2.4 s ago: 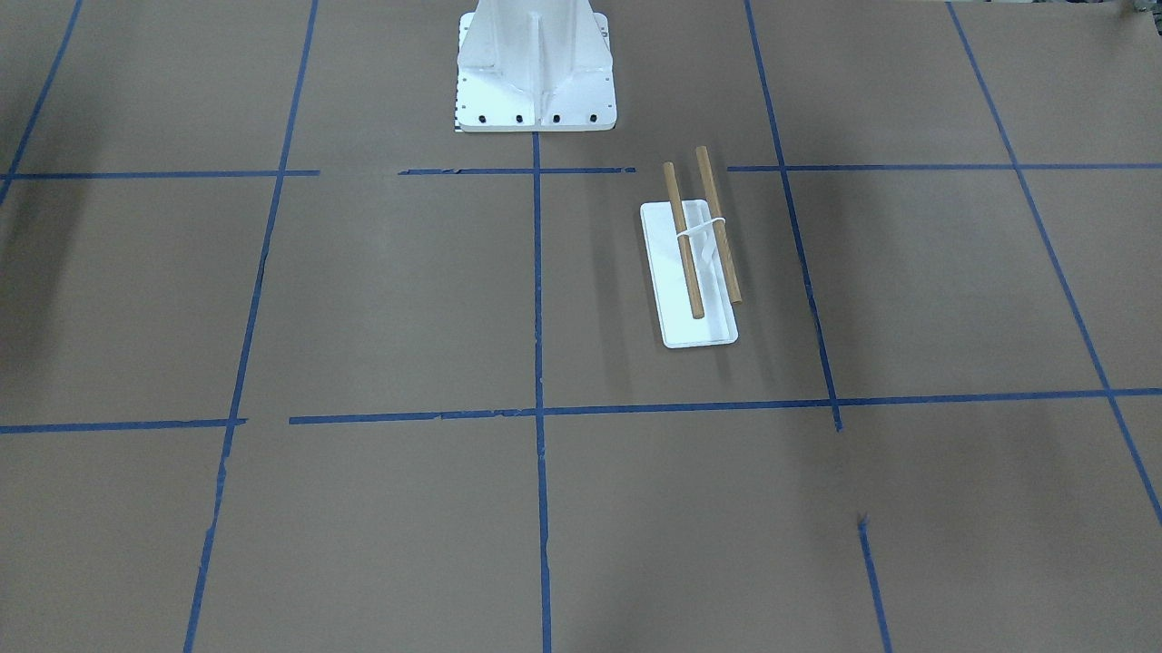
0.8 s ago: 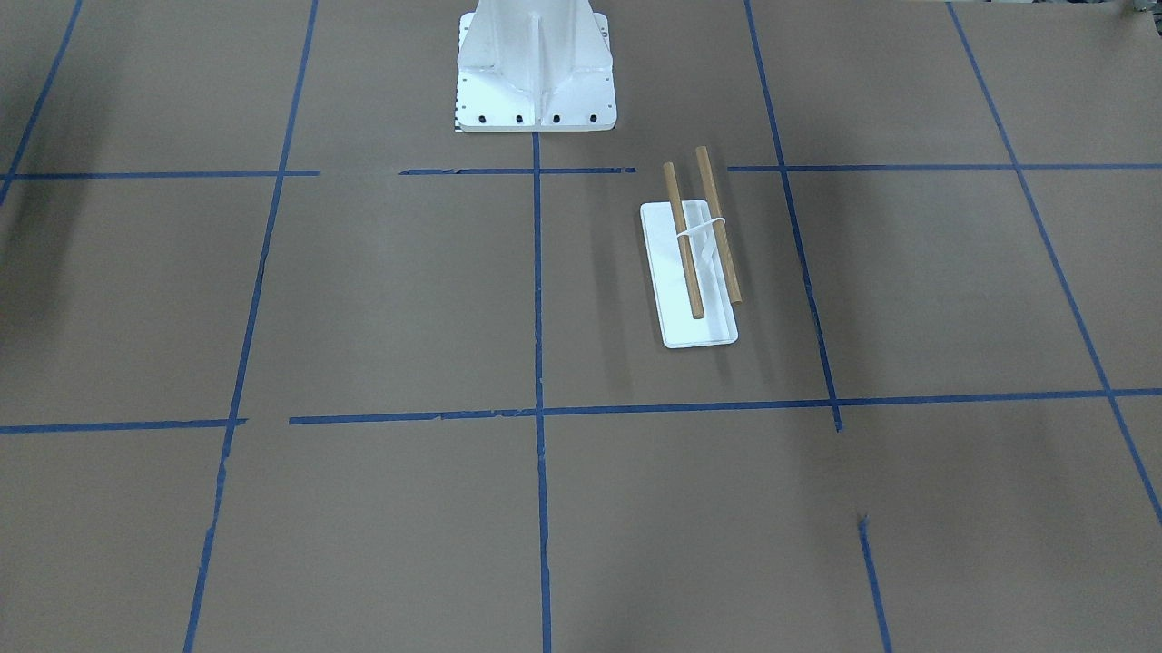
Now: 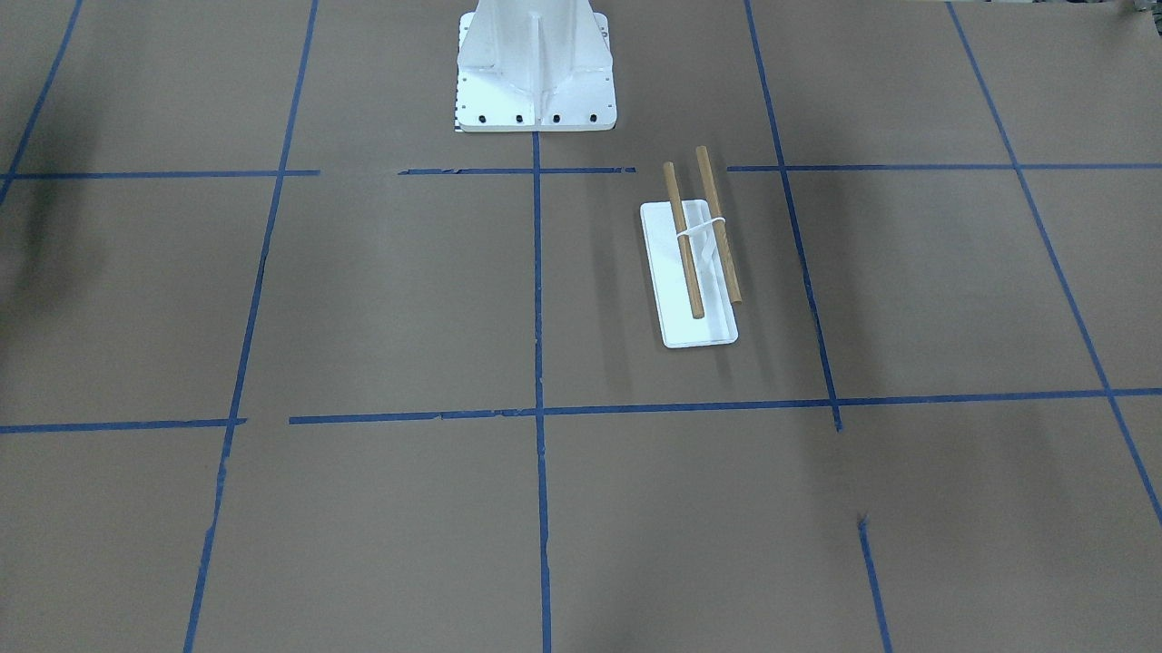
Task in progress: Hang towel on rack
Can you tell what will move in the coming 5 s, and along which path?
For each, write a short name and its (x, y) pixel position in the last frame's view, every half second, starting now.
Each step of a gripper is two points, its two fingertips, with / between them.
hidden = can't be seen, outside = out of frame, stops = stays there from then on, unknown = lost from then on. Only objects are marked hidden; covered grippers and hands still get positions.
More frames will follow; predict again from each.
purple towel: hidden hidden hidden hidden hidden hidden (152, 301) (293, 254) (382, 223) (426, 206) (442, 200)
robot's left gripper: outside outside outside outside outside outside (1059, 264)/(1006, 252) (831, 249)/(787, 257) (652, 223)/(604, 244) (581, 234)/(537, 263) (538, 219)/(499, 248)
robot's right gripper: outside outside outside outside outside outside (128, 215)/(127, 215) (295, 161)/(294, 162) (371, 129)/(370, 129) (411, 113)/(410, 113) (424, 106)/(423, 106)

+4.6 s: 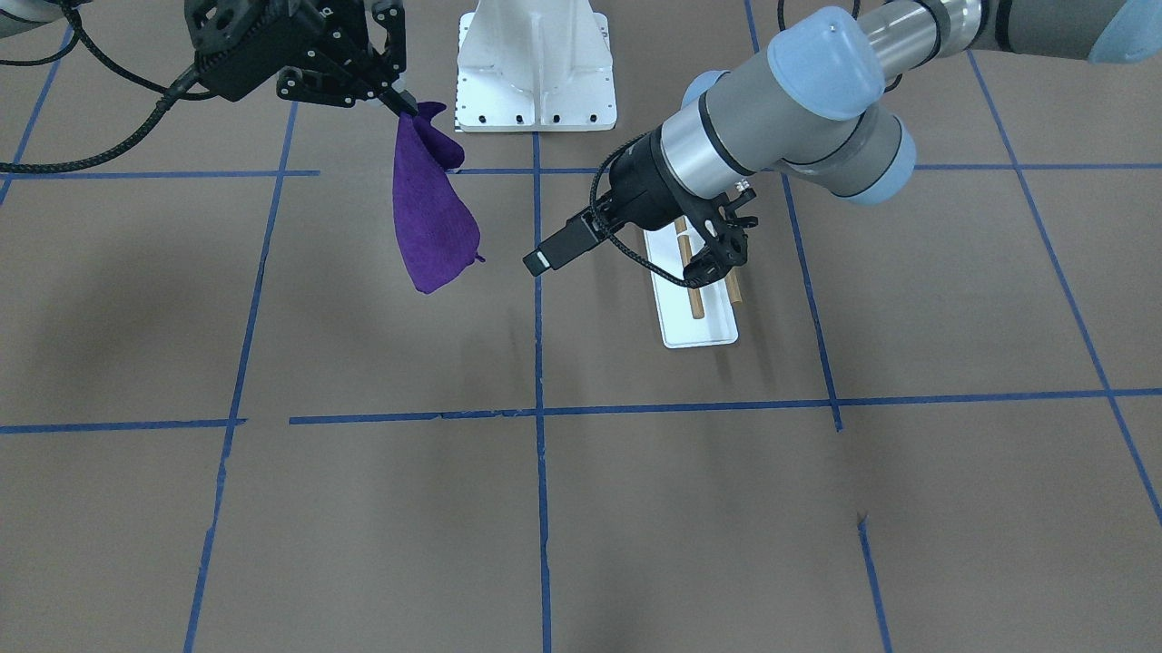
purple towel: (432, 203) (443, 199) (454, 196) (455, 192) (458, 189) (462, 187) (511, 199) (561, 210) (609, 221) (654, 230) (700, 239)
robot's left gripper: (575, 234)/(531, 263) (534, 218)/(495, 247) (508, 214)/(474, 242) (496, 215)/(466, 240) (486, 221)/(467, 236) (480, 229)/(478, 230) (496, 217)/(494, 218) (552, 208)/(549, 208) (651, 202)/(649, 203) (730, 221)/(729, 222) (755, 241)/(754, 242)
robot's right gripper: (413, 112)/(412, 112) (425, 105)/(424, 105) (433, 98)/(431, 99) (439, 92)/(438, 93) (438, 93)/(437, 94) (435, 95)/(434, 95) (423, 105)/(400, 119) (381, 110)/(303, 152) (332, 141)/(256, 180) (324, 149)/(248, 187) (323, 148)/(247, 186)

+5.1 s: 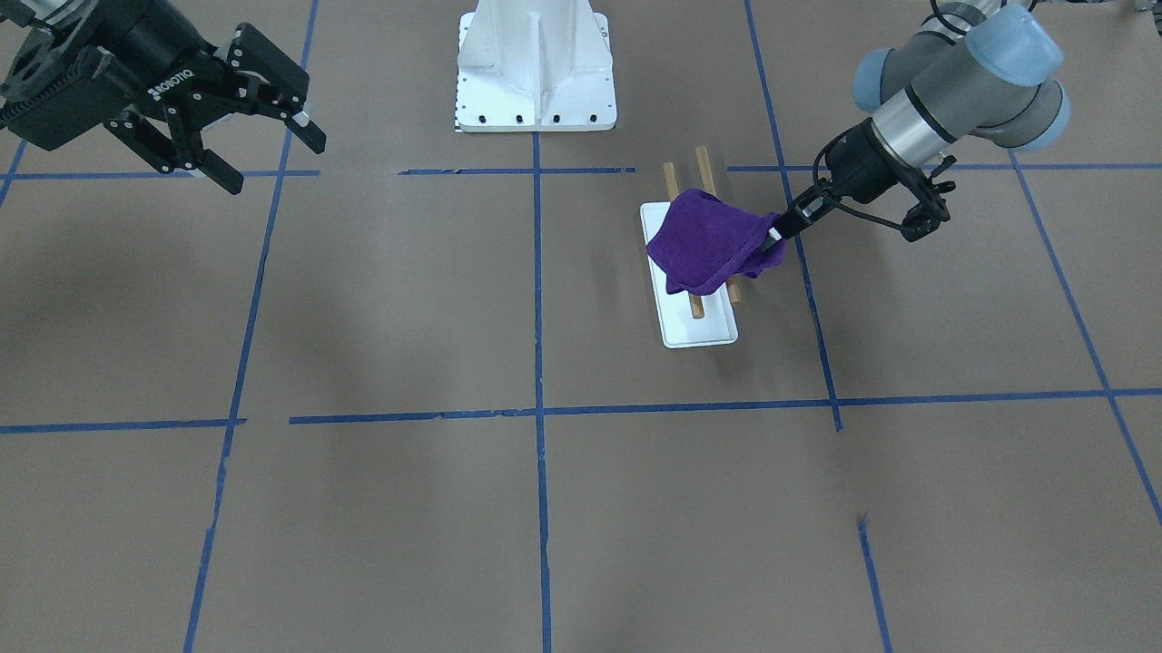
robot's left gripper: (758, 245)/(756, 246) (775, 254)/(763, 267) (862, 276)/(848, 303) (993, 290)/(968, 302) (1136, 280)/(1081, 267) outside outside outside outside outside outside
robot's right gripper: (322, 148)/(246, 186) (320, 148)/(244, 186) (296, 157)/(220, 192) (126, 224)/(50, 239) outside outside outside outside outside outside outside

